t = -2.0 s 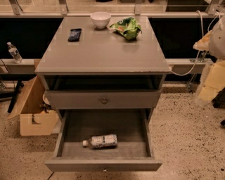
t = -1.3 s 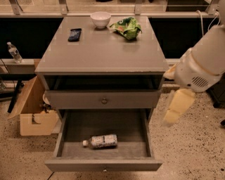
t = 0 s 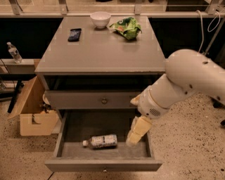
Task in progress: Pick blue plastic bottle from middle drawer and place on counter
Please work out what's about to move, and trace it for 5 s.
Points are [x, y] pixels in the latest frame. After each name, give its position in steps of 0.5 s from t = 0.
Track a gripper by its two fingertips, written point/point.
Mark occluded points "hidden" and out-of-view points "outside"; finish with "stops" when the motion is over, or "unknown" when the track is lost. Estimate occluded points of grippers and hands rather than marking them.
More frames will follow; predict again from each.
clear plastic bottle with blue-white label: [101, 141] [101, 141] [101, 141] [101, 141] [101, 141] [101, 141] [101, 141] [101, 141] [101, 141] [101, 142] [106, 135]
robot gripper with yellow fingers: [129, 144]/[131, 102] [122, 147]/[124, 107] [115, 150]/[116, 113] [110, 152]/[111, 118] [108, 152]/[110, 120] [105, 151]/[108, 123] [103, 151]/[106, 123] [102, 151]/[105, 123] [101, 152]/[104, 125] [100, 148]/[103, 131] [105, 141]/[107, 128]

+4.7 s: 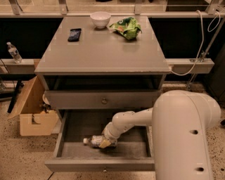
clear plastic bottle with blue-white label: [101, 142] [108, 132] [114, 126] [118, 121] [119, 108] [118, 95] [114, 85] [101, 68] [86, 58] [70, 52] [58, 50]
robot gripper with yellow fingers: [100, 147]/[102, 134] [108, 138]/[109, 125] [114, 132]/[114, 119] [118, 127]/[118, 113] [118, 115]/[118, 100] [117, 103]/[116, 86] [114, 93]/[112, 75] [103, 76]/[101, 58] [88, 66]/[86, 49] [71, 59]/[71, 43] [59, 57]/[60, 41]

